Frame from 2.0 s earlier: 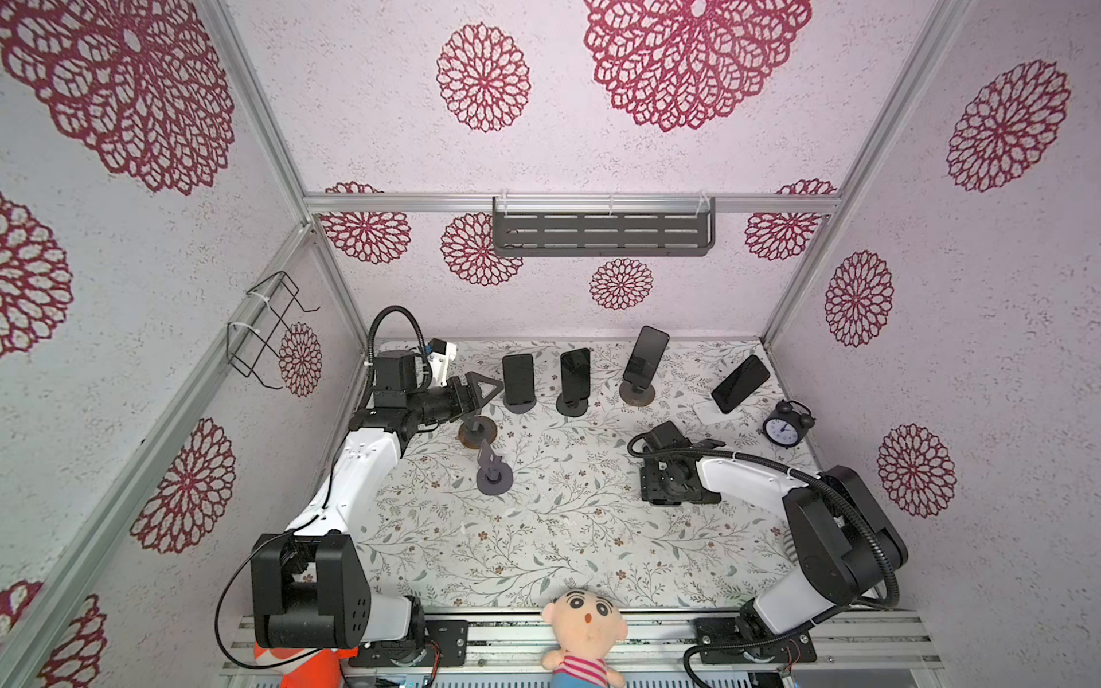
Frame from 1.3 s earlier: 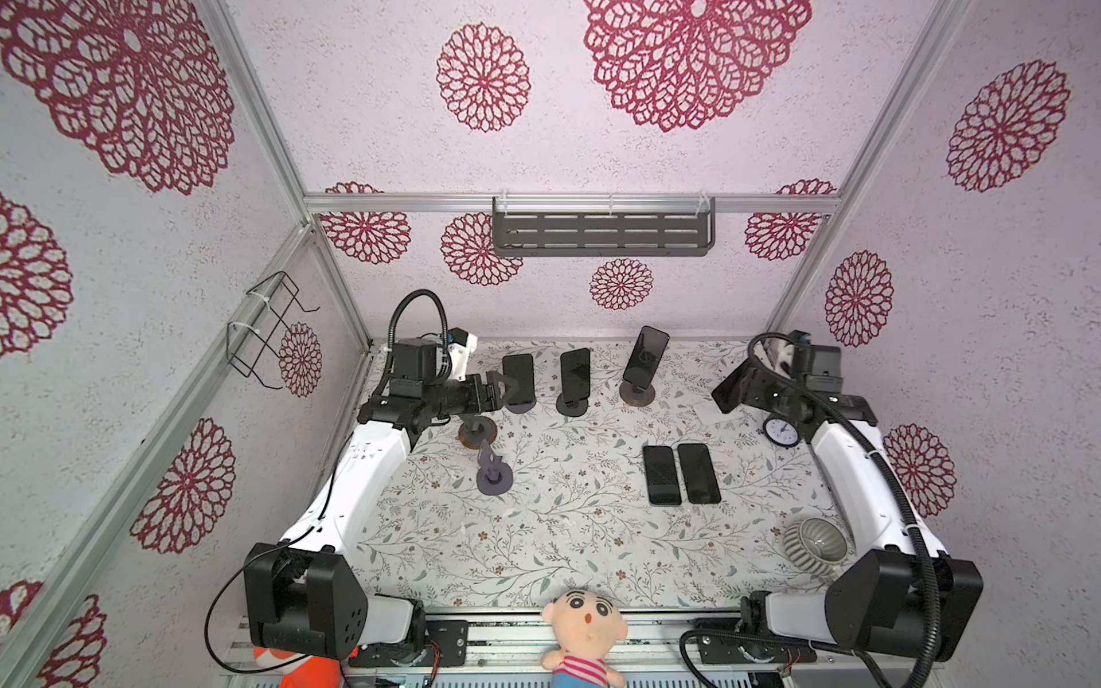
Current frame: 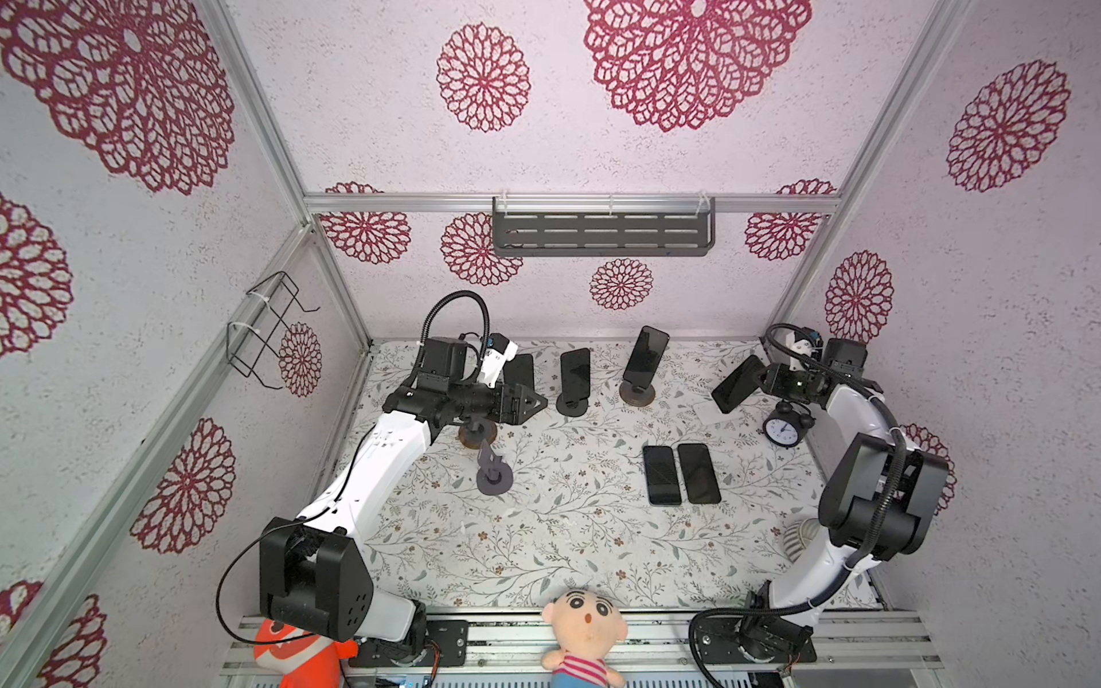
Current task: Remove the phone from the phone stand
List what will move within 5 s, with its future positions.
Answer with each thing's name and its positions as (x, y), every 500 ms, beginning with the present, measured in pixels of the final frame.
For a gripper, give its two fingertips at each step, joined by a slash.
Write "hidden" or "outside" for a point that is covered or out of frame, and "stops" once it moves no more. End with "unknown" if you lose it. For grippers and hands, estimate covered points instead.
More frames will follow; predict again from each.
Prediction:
black smartphone: (740, 384) (740, 382) (745, 375) (720, 378) (621, 422) (586, 437) (577, 442) (578, 442) (574, 438) (570, 432) (565, 427)
robot's left gripper: (523, 398)/(547, 404) (529, 401)/(552, 408) (530, 401)/(552, 409) (533, 401)/(554, 409) (554, 411)/(566, 418) (560, 418)/(574, 427) (569, 423)/(574, 426) (572, 425)/(574, 426) (561, 419)/(564, 419) (555, 413)/(558, 413) (556, 411)/(559, 411)
robot's right gripper: (756, 375)/(768, 379) (761, 369)/(765, 370) (767, 360)/(771, 361) (748, 361)/(752, 361) (638, 399)/(640, 397) (596, 412)/(597, 410) (590, 411)/(590, 409) (588, 412)/(588, 405) (606, 411)/(633, 402) (560, 437)/(595, 424) (549, 439)/(579, 429)

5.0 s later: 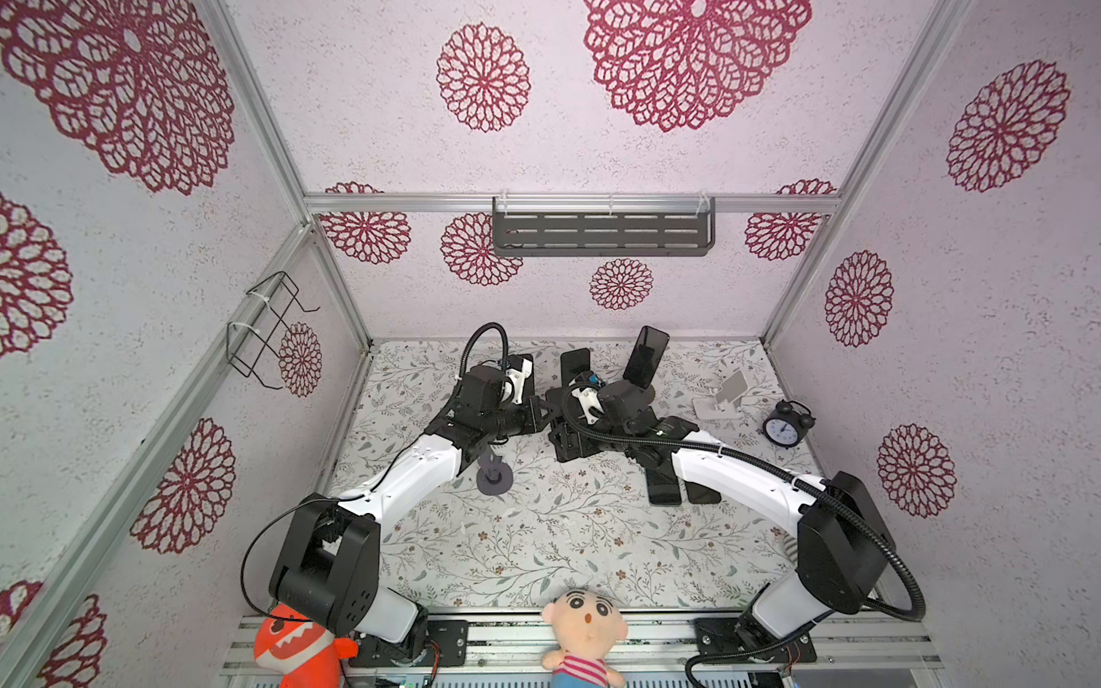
black smartphone: (564, 427) (566, 425) (573, 420) (588, 421) (597, 424) (598, 426) (599, 427) (599, 427) (601, 442) (605, 477) (612, 490)
robot's left gripper: (556, 411)/(559, 411) (556, 412)/(558, 411) (555, 410)/(566, 408) (553, 411)/(565, 410) (559, 412)/(596, 421) (579, 421)/(617, 431) (580, 426)/(616, 434) (579, 427)/(611, 432) (581, 429)/(610, 433) (574, 478)/(605, 482) (594, 500)/(626, 499)
robot's right gripper: (549, 438)/(579, 429) (551, 435)/(577, 429) (558, 435)/(576, 432) (608, 437)/(628, 437) (666, 433)/(689, 439) (673, 446)/(699, 453) (672, 446)/(699, 453) (674, 448)/(700, 455) (677, 447)/(704, 454) stops

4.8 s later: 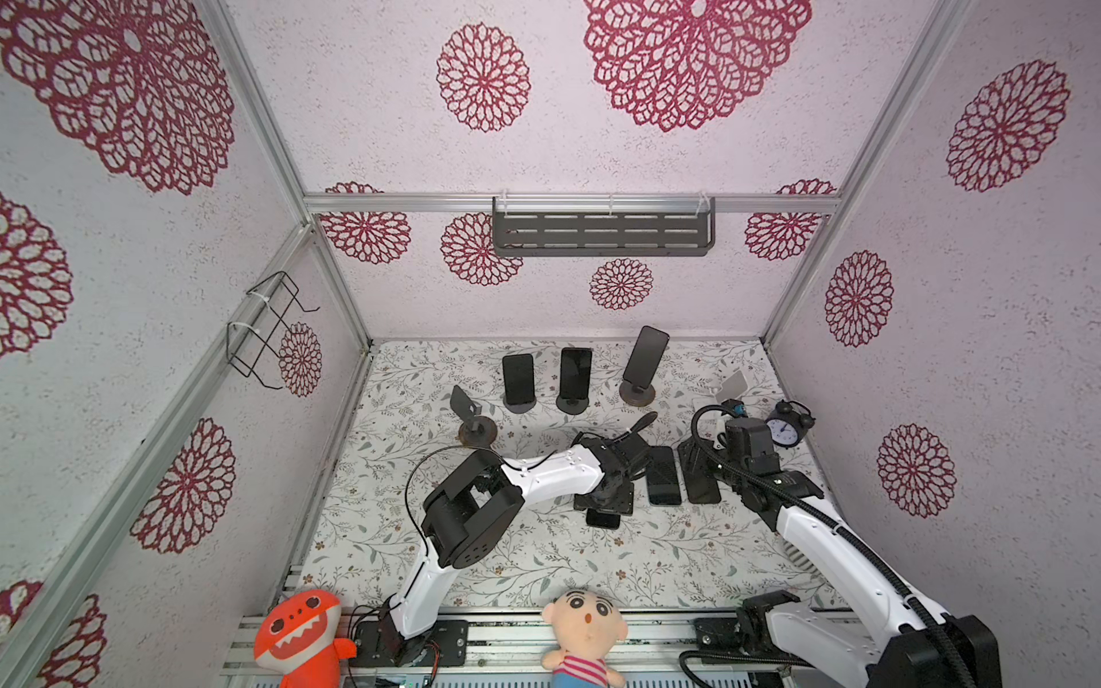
black smartphone: (607, 497) (616, 484) stops
robot's left gripper: (588, 504)/(621, 506) (604, 492)/(635, 487) (604, 488)/(636, 482) (601, 488)/(641, 485) (601, 488)/(641, 486) (594, 446)/(638, 449) (562, 444)/(603, 448) (562, 438)/(599, 443) (569, 437)/(605, 441) stops
robot's right gripper: (682, 447)/(709, 453) (688, 450)/(716, 456) (692, 451)/(720, 457) (690, 452)/(718, 458) (683, 445)/(713, 451) (682, 416)/(714, 419) (678, 367)/(696, 368) (664, 341)/(675, 342) (663, 338)/(667, 339) stops

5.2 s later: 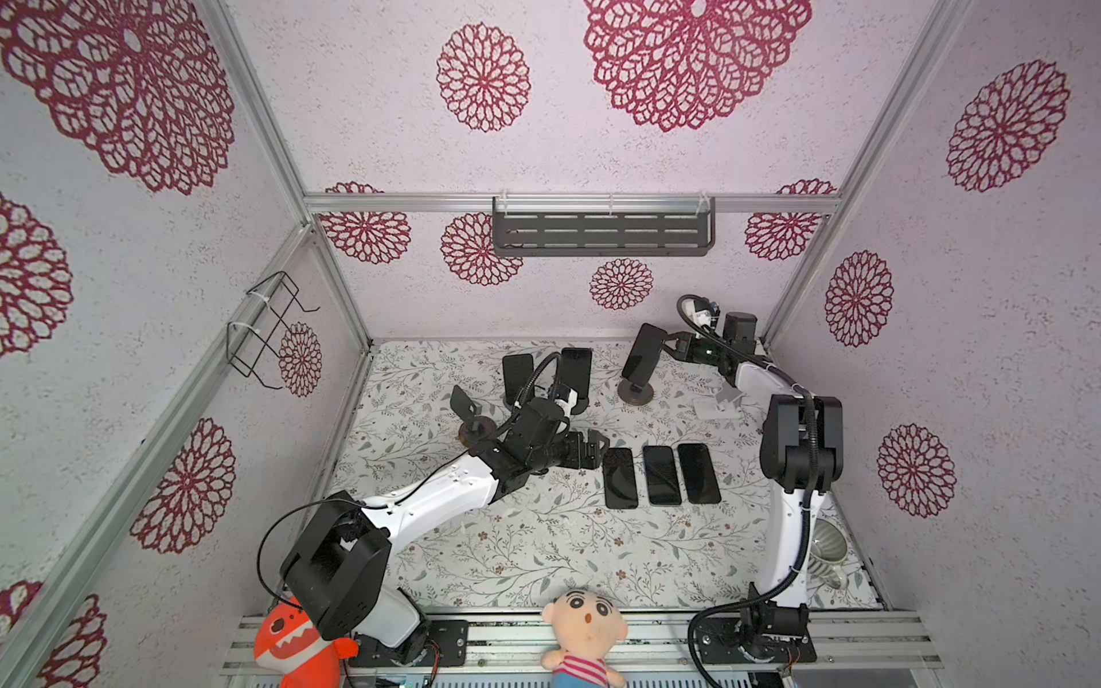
black smartphone: (643, 353) (657, 361) (649, 406) (624, 423) (620, 425) (602, 441) (581, 462) (576, 472) (578, 479) stops
robot's left gripper: (571, 439)/(608, 443) (578, 418)/(617, 424) (597, 412)/(635, 421) (607, 429)/(644, 437) (608, 430)/(637, 435) (597, 439)/(627, 442) (559, 464)/(591, 461) (557, 479)/(589, 477) (564, 482)/(595, 480) stops
robot's right gripper: (658, 339)/(660, 339) (669, 345)/(671, 346) (661, 388)/(664, 389) (629, 407)/(632, 407) (626, 409)/(629, 409) (632, 407)/(646, 409) (658, 417)/(677, 419) (664, 417)/(683, 420) stops

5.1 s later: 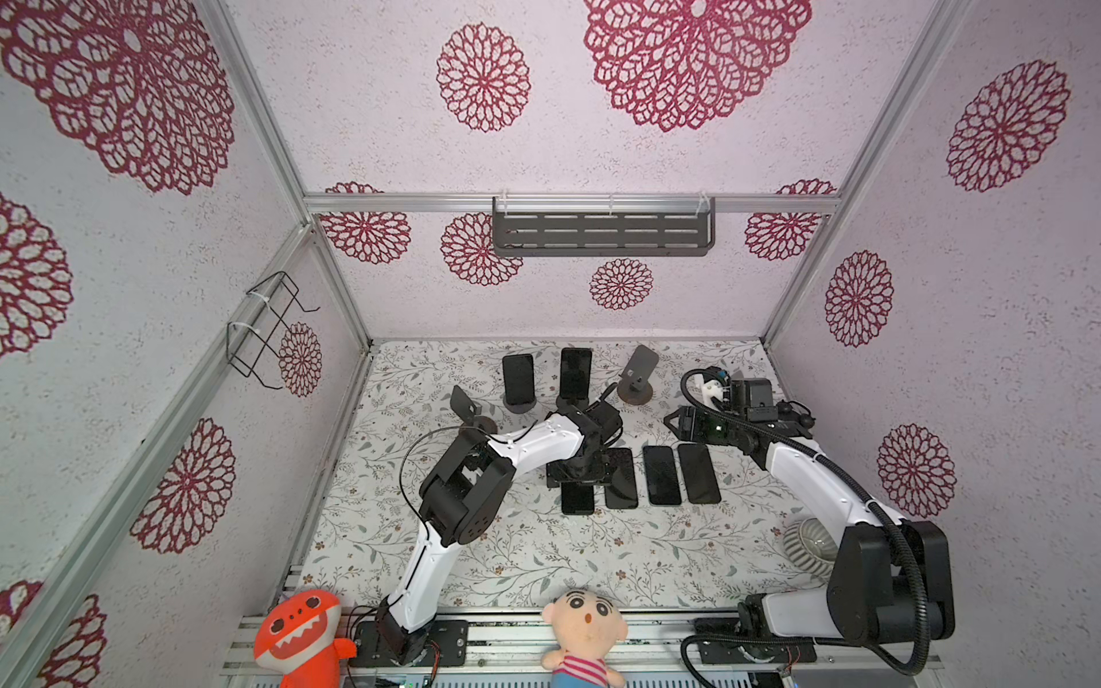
purple-grey phone stand: hidden (494, 470) (494, 470) (494, 470) (493, 469) (488, 466) (437, 458) (422, 403) (427, 371) (463, 374) (470, 378)
robot's left gripper: (561, 486)/(599, 484) (552, 472)/(591, 473) (469, 451)/(503, 447) (473, 458)/(491, 455) (482, 454)/(485, 454) (484, 453)/(486, 452) (431, 446)/(433, 445) (378, 392)/(379, 391) (439, 365)/(441, 365) (461, 364)/(463, 363) (451, 374)/(477, 367)

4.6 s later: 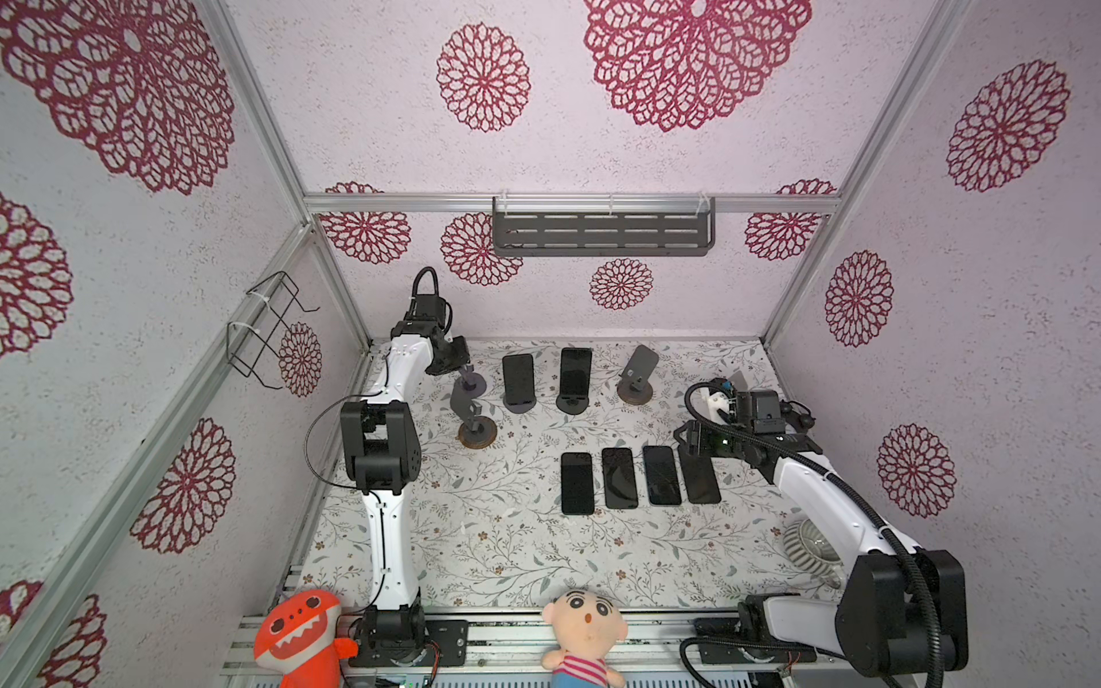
black smartphone: (575, 375) (575, 375) (575, 375) (575, 375) (575, 375) (575, 375) (575, 375) (574, 377) (579, 375) (601, 390) (620, 427)
robot's left gripper: (461, 364)/(463, 364) (449, 372)/(476, 365) (412, 326)/(450, 322) (470, 435)/(505, 432) (512, 445)/(541, 442) (522, 443)/(548, 441) (523, 444)/(549, 442) (524, 442)/(550, 440) (523, 442)/(552, 440) (538, 424)/(576, 428) (587, 430)/(623, 441)
robot's right gripper: (675, 435)/(695, 436) (677, 435)/(697, 436) (673, 420)/(693, 421) (635, 395)/(645, 391) (603, 359)/(610, 352) (584, 351)/(590, 343) (579, 355)/(584, 349) (581, 351)/(583, 349) (587, 354)/(589, 353) (613, 354)/(616, 353) (633, 413)/(636, 413)

